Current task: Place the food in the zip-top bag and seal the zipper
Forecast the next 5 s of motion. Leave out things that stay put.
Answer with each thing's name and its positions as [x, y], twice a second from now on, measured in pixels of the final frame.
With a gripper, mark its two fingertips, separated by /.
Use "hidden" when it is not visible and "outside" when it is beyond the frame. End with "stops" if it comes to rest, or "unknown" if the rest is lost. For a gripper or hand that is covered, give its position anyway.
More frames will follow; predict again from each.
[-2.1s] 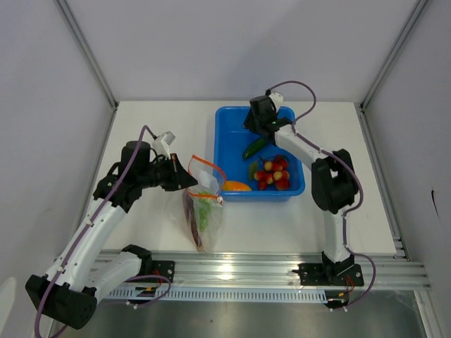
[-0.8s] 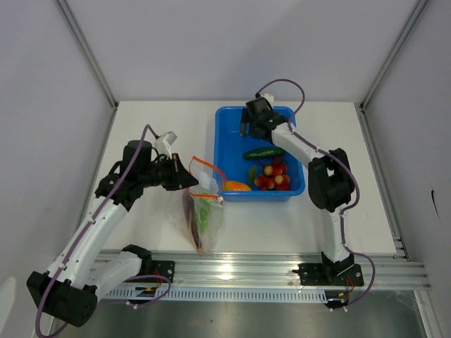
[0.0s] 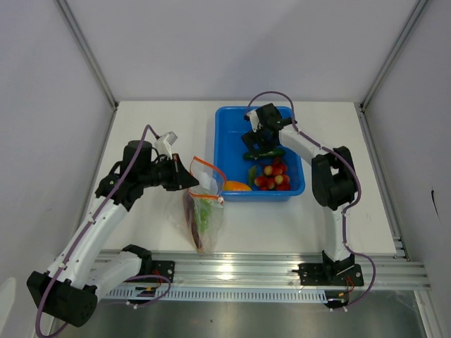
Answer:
green cucumber: [264, 154] [263, 154] [259, 150] [249, 133] [226, 140] [201, 164] [204, 194] [207, 214] stops
dark red meat slice with orange edge: [192, 220] [192, 221] [192, 221] [192, 221] [192, 219] [193, 216] [193, 215] [194, 213] stops
light green grape bunch: [204, 213] [204, 213] [204, 214] [204, 214] [204, 212] [205, 209] [205, 205] [204, 201] [204, 200] stops
robot's right gripper: [255, 157]/[273, 145] [259, 160]/[274, 148] [260, 159]/[268, 153] [250, 141]/[259, 137] [210, 149]/[220, 148] [197, 175]/[206, 175] [196, 184]/[214, 182] [215, 166]/[237, 164] [256, 153]/[280, 154] [264, 180]/[286, 177] [263, 187]/[283, 183]

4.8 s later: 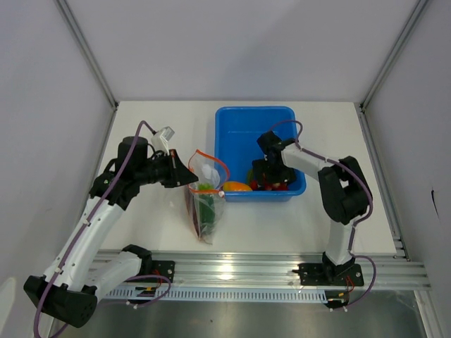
red lychee bunch with leaves: [269, 178] [265, 173] [264, 167] [264, 164] [264, 163] [264, 164] [265, 166] [258, 158] [248, 145] [233, 150] [220, 170]
robot's right gripper: [263, 189]/[285, 185] [261, 179]/[279, 176] [260, 165]/[277, 162] [261, 146]/[268, 145] [259, 142]/[269, 142] [260, 152]/[270, 151] [260, 159]/[270, 158] [262, 154]/[271, 153] [249, 133]/[259, 132] [223, 131]/[231, 130] [199, 149]/[207, 149]

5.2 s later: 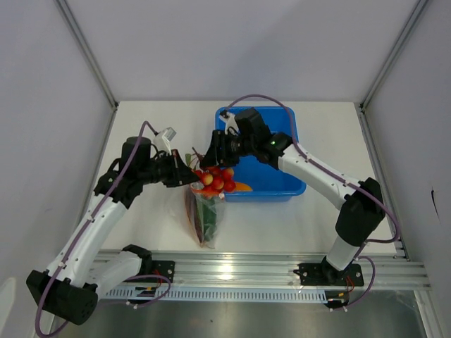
clear zip-top bag with orange zipper: [203, 200] [198, 202] [199, 200] [200, 199] [201, 198] [202, 198] [202, 197] [202, 196] [206, 192] stops
green cucumber: [209, 220] [202, 222] [199, 221] [200, 221] [201, 221] [202, 220] [203, 219] [204, 218] [208, 214] [208, 212] [204, 214]
red lychee bunch with leaves: [214, 178] [210, 190] [227, 168] [247, 155] [253, 165] [255, 168] stops
dark red meat slice with orange edge: [194, 216] [188, 217] [187, 216] [187, 216] [188, 215] [189, 214] [190, 214] [191, 212] [196, 201] [197, 192] [193, 197]
light green grape bunch: [204, 206] hidden [202, 202] [202, 201] [203, 200] [204, 200] [204, 198] [205, 197] [206, 193] [205, 190] [202, 192]
robot's right gripper: [200, 166]/[208, 166] [198, 183]/[205, 183] [224, 149]/[231, 150] [245, 139]/[253, 141] [249, 154]/[257, 155] [244, 155]/[266, 154] [226, 181]/[240, 181] [220, 188]/[230, 189] [219, 171]/[219, 171] [226, 168]/[226, 168] [224, 169]/[232, 168]

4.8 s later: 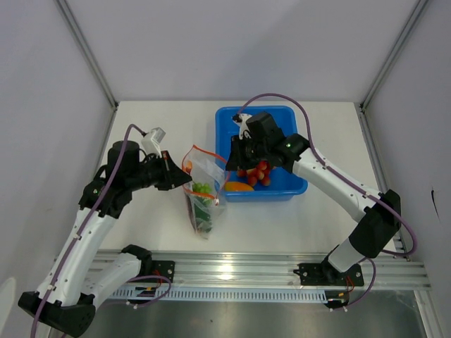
clear zip-top bag with orange zipper: [204, 189] [204, 189] [204, 189] [204, 189] [204, 189] [205, 189] [205, 189] [205, 189] [206, 189] [201, 190] [195, 195]
red lychee bunch with leaves: [256, 168] [256, 166] [256, 166] [256, 166] [264, 168] [270, 142] [247, 141] [216, 155] [212, 175] [207, 183] [204, 184]
dark red meat slice with orange edge: [192, 196] [194, 198] [191, 197] [195, 198] [195, 197] [195, 197] [195, 197] [195, 198] [194, 199] [189, 202] [184, 208]
robot's right gripper: [226, 168]/[229, 167] [233, 149]/[246, 148] [253, 136]/[267, 136] [256, 145]/[266, 144] [259, 155]/[259, 155] [266, 125]/[266, 125] [232, 114]/[232, 114] [213, 129]/[213, 130] [207, 155]/[207, 155] [199, 162]/[199, 161] [191, 164]/[192, 164]

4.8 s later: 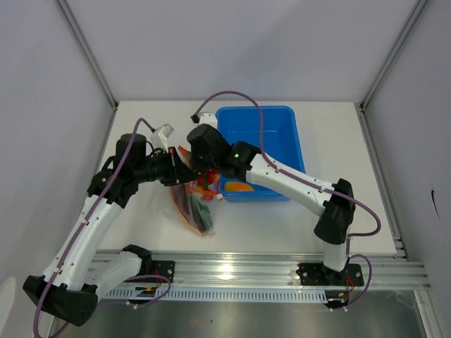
clear zip-top bag with orange zipper: [195, 192] [195, 198] [198, 202] [201, 205] [203, 201] [202, 198] [202, 199] [201, 200] [201, 194] [202, 183] [204, 180]
green cucumber: [201, 213] [204, 219] [204, 225] [204, 229] [199, 225] [196, 222] [197, 223] [196, 225] [202, 218] [209, 204] [206, 201]
red lychee bunch with leaves: [204, 182] [205, 185] [209, 188] [214, 189] [216, 189] [216, 189] [216, 189] [216, 189] [210, 188] [202, 187] [206, 189]
dark red meat slice with orange edge: [183, 205] [186, 212] [186, 217] [188, 219] [187, 214] [187, 210] [187, 211] [185, 213] [188, 197] [194, 173] [195, 170]
robot's right gripper: [192, 161]/[192, 161] [187, 168]/[191, 167] [186, 181]/[199, 179] [195, 181]/[211, 178] [204, 169]/[224, 167] [237, 164]/[247, 163] [235, 181]/[240, 179] [224, 179]/[229, 176] [223, 179]/[223, 179] [206, 157]/[206, 157] [208, 164]/[211, 163]

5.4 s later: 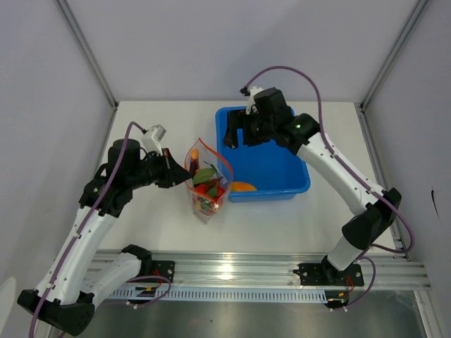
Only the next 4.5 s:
clear zip-top bag with orange zipper: [208, 180] [207, 188] [205, 193] [204, 195] [204, 197] [204, 197] [204, 196] [203, 193] [203, 197] [201, 206]
green cucumber: [206, 206] [191, 212] [185, 213] [183, 213] stops
red lychee bunch with leaves: [209, 189] [205, 196] [203, 200] [202, 203] [201, 205] [201, 205] [201, 204] [202, 202] [203, 206] [205, 214]
orange mango: [241, 187] [241, 187] [241, 187] [242, 184] [244, 180] [245, 162] [246, 138] [235, 146] [221, 174] [222, 178]
dark red meat slice with orange edge: [195, 171] [193, 180] [195, 182] [196, 183] [197, 185] [198, 185] [198, 184] [196, 182] [190, 188] [187, 195]
robot's left gripper: [191, 174]/[191, 174] [193, 173]/[193, 173] [192, 172]/[192, 172] [192, 171]/[192, 171] [194, 173]/[194, 173] [194, 173]/[194, 173] [194, 172]/[194, 172] [196, 167]/[196, 167] stops
robot's right gripper: [224, 142]/[245, 138] [249, 149]/[273, 146] [244, 181]/[264, 178] [243, 200]/[261, 194] [248, 198]/[259, 195] [249, 174]/[260, 172] [250, 161]/[261, 159] [238, 172]/[249, 167] [232, 206]/[243, 198] [226, 208]/[237, 201]

